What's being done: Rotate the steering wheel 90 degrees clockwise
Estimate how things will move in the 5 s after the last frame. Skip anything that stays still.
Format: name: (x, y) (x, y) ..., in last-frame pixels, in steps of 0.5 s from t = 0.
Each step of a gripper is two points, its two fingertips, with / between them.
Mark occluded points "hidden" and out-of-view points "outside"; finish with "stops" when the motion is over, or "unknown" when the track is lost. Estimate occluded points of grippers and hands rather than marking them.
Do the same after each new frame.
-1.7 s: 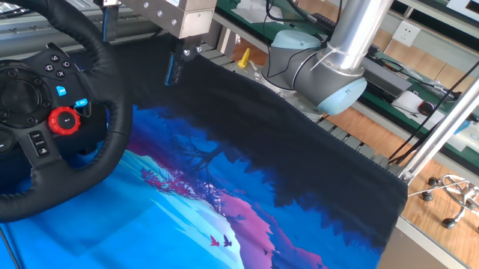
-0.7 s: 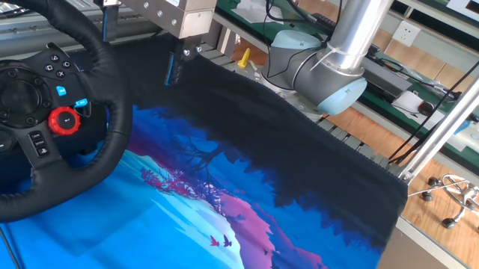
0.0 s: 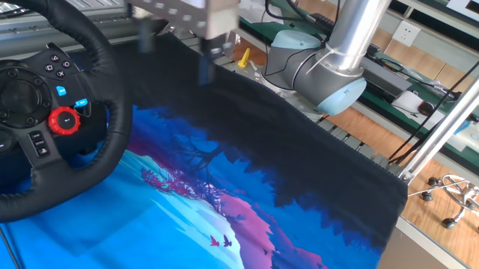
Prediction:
parallel robot gripper: (147, 52)/(204, 84) (175, 57)/(216, 78) (194, 67)/(217, 77) (195, 83)/(201, 86) (178, 95)/(184, 99) (156, 105)/(162, 109) (152, 109)/(158, 113) (159, 109)/(165, 113) (177, 109)/(183, 113) (200, 101)/(206, 104) (210, 105)/(216, 109)

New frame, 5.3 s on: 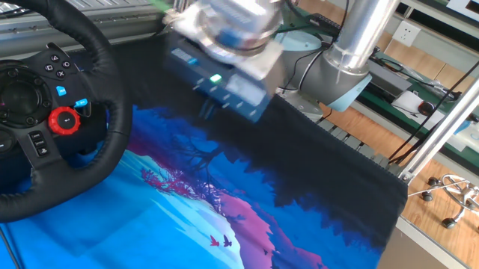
parallel robot gripper: (201, 116)/(207, 119) (160, 134)/(167, 138) (160, 126)/(167, 130) (152, 100)/(158, 104) (156, 83)/(161, 87) (152, 99)/(158, 103) (150, 114)/(156, 118) (156, 126)/(163, 131) (162, 139)/(170, 143) (140, 156)/(147, 159) (117, 172)/(124, 176)

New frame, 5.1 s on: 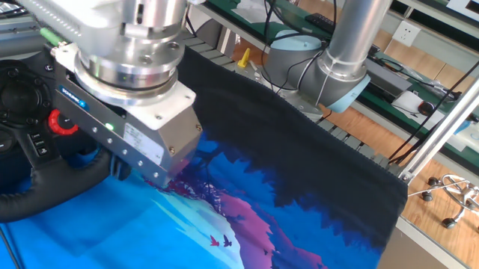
parallel robot gripper: (112, 176)/(120, 179) (128, 175)/(136, 178) (124, 155)/(131, 159) (107, 145)/(113, 149) (87, 152)/(92, 156) (76, 157)/(82, 161) (58, 168)/(64, 172) (60, 175)/(66, 179) (79, 179)/(85, 183) (79, 177)/(85, 181) (59, 169)/(65, 173)

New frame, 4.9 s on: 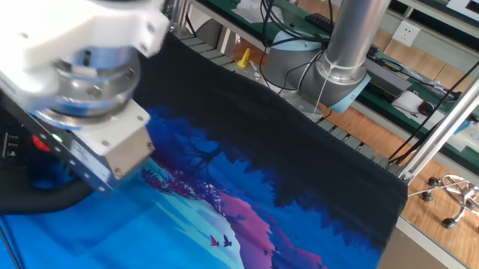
parallel robot gripper: (66, 170)/(72, 175) (36, 164)/(42, 168) (28, 163)/(34, 167) (16, 162)/(22, 167) (5, 156)/(10, 161) (2, 157)/(8, 161) (0, 151)/(1, 155) (0, 152)/(5, 156) (25, 172)/(33, 176) (40, 185)/(47, 190) (38, 179)/(45, 184)

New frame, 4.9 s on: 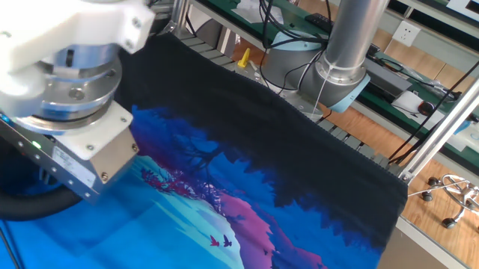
parallel robot gripper: (40, 179)/(47, 184) (29, 179)/(35, 183) (12, 171)/(19, 176) (5, 167)/(11, 172) (1, 159)/(2, 163) (0, 159)/(1, 164) (0, 174)/(0, 179) (0, 180)/(1, 185) (0, 170)/(0, 175) (0, 160)/(0, 165) (0, 153)/(0, 158)

